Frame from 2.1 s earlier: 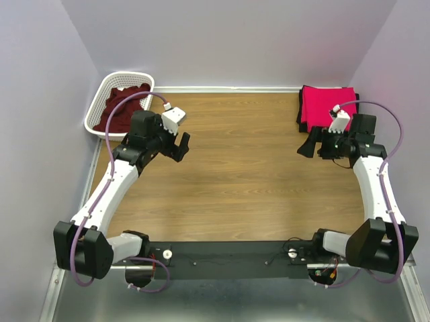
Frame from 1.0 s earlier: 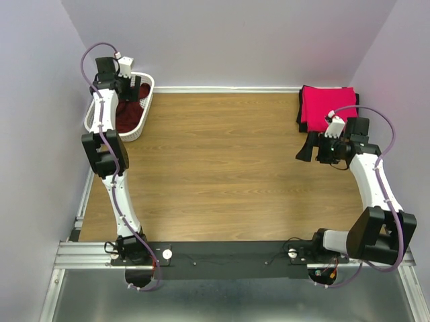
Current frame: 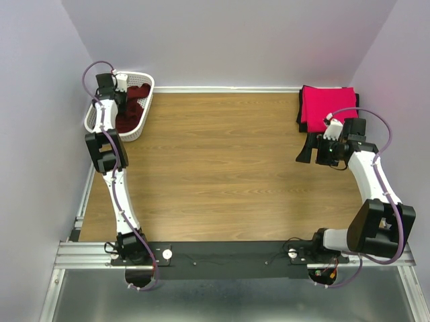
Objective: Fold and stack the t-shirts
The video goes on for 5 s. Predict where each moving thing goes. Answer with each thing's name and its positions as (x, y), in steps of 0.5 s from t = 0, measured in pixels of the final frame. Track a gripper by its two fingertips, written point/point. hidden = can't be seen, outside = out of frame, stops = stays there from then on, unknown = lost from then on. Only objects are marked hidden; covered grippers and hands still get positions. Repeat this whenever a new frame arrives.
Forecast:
maroon t-shirt: (123, 110) (123, 95) (174, 70) (221, 124) (225, 168) (226, 168) (228, 165) (229, 159) (227, 158) (227, 158) (223, 156)
robot's left gripper: (122, 109)/(122, 109) (113, 64)/(113, 64) (162, 23)/(162, 23) (175, 83)/(190, 96) (167, 147)/(178, 159) (187, 163)/(196, 175) (167, 155)/(167, 155) (150, 160)/(155, 165) (145, 165)/(155, 176) (152, 171)/(162, 181) (158, 159)/(158, 159)
robot's right gripper: (298, 159)/(315, 162) (298, 158)/(316, 160) (298, 157)/(316, 158) (298, 157)/(316, 158) (274, 173)/(288, 168) (266, 189)/(277, 184) (286, 178)/(286, 178) (291, 150)/(302, 145) (267, 181)/(273, 173) (260, 204)/(265, 197) (279, 204)/(279, 204)

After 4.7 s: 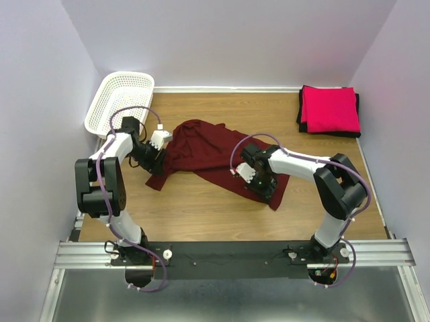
maroon t-shirt: (227, 159) (220, 153) (213, 151) (212, 160) stops
robot's left gripper: (158, 168)/(163, 173) (153, 159)/(153, 159) (151, 138)/(151, 138) (149, 149)/(149, 150) (141, 142)/(150, 151) (141, 176)/(150, 184) (142, 176)/(150, 183) stops
robot's right gripper: (267, 202)/(268, 200) (287, 203)/(287, 203) (289, 176)/(289, 176) (294, 180)/(294, 180) (280, 183)/(289, 170) (292, 186)/(296, 180) (289, 191)/(292, 187) (283, 186)/(287, 181) (287, 180)/(290, 175) (292, 189)/(294, 184) (292, 190)/(294, 185)

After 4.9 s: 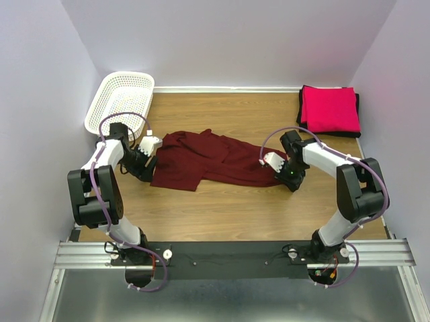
maroon t-shirt: (214, 161) (214, 161) (214, 161) (214, 161) (214, 161) (216, 162) (218, 163) (221, 162) (225, 160) (219, 131) (214, 117)
robot's left gripper: (143, 173)/(152, 180) (143, 173)/(152, 181) (144, 174)/(153, 181) (144, 175)/(153, 182) (143, 174)/(151, 181) (150, 178)/(158, 189) (159, 181)/(159, 181) (159, 182)/(159, 182) (143, 146)/(143, 146) (123, 86)/(123, 86) (86, 79)/(86, 79)
robot's right gripper: (292, 191)/(295, 185) (292, 188)/(294, 182) (291, 185)/(293, 180) (294, 181)/(294, 181) (294, 175)/(294, 175) (297, 180)/(297, 180) (298, 187)/(298, 187) (297, 189)/(297, 189) (300, 159)/(300, 159) (318, 91)/(318, 91) (349, 63)/(349, 63)

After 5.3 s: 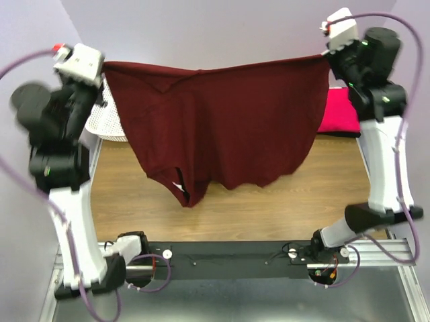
maroon t-shirt: (216, 123) (213, 100) (209, 78) (210, 83) (212, 96) (214, 135) (214, 135) (216, 138) (223, 152) (222, 153) (222, 160)
robot's left gripper: (101, 61)/(101, 61) outside (117, 21)/(117, 21) (138, 76)/(138, 76) (133, 103)/(133, 103) (136, 168)/(142, 185) (159, 159)/(160, 161) (154, 164)/(156, 166) (148, 182)/(150, 185) (157, 164)/(159, 167) (152, 181)/(153, 183)
robot's right gripper: (338, 53)/(338, 53) (320, 19)/(320, 19) (312, 23)/(312, 23) (292, 77)/(292, 77) (303, 93)/(303, 93) (299, 171)/(306, 153) (284, 159)/(287, 156) (287, 161)/(289, 159) (295, 184)/(298, 181) (288, 166)/(290, 164) (293, 179)/(295, 177)

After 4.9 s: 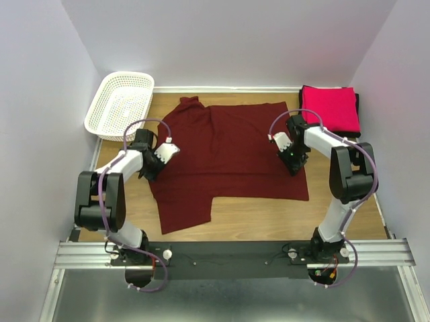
maroon t-shirt: (222, 158) (220, 166) (220, 166) (220, 166) (220, 167) (220, 167) (220, 164) (220, 187) stops
robot's left gripper: (153, 177)/(154, 178) (156, 147)/(160, 152) (177, 89)/(187, 95) (178, 101)/(192, 105) (179, 98)/(193, 102) (186, 106)/(186, 106) (195, 88)/(195, 88) (173, 155)/(173, 158) (166, 133)/(170, 150) (160, 134)/(167, 147) (153, 146)/(161, 158)
robot's right gripper: (292, 175)/(294, 173) (284, 152)/(288, 149) (267, 123)/(274, 120) (267, 126)/(274, 123) (268, 127)/(275, 124) (269, 129)/(275, 126) (272, 133)/(276, 132) (282, 158)/(287, 154) (276, 134)/(285, 128) (278, 141)/(286, 137) (279, 138)/(280, 138)

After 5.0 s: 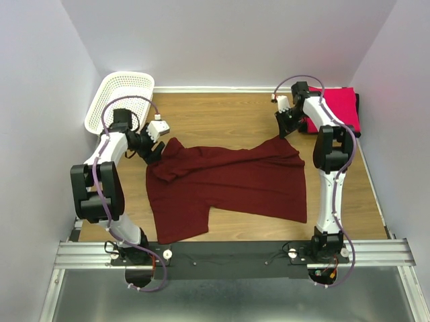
maroon t-shirt: (219, 186) (219, 186) (219, 186) (219, 183) (219, 165) (219, 162) (219, 163) (219, 163) (219, 164) (219, 175) (219, 176)
robot's left gripper: (153, 146)/(161, 158) (149, 160)/(155, 171) (155, 169)/(160, 176) (153, 149)/(153, 149) (161, 88)/(161, 88) (170, 77)/(170, 77) (177, 82)/(177, 82) (175, 82)/(175, 82) (168, 91)/(168, 91) (161, 135)/(161, 135) (161, 162)/(161, 162)
robot's right gripper: (279, 138)/(280, 138) (279, 139)/(279, 139) (280, 135)/(280, 135) (283, 128)/(283, 128) (288, 107)/(288, 107) (288, 108)/(288, 108) (288, 109)/(288, 109) (287, 108)/(287, 108) (289, 111)/(289, 111) (296, 134)/(296, 134) (293, 146)/(293, 146)

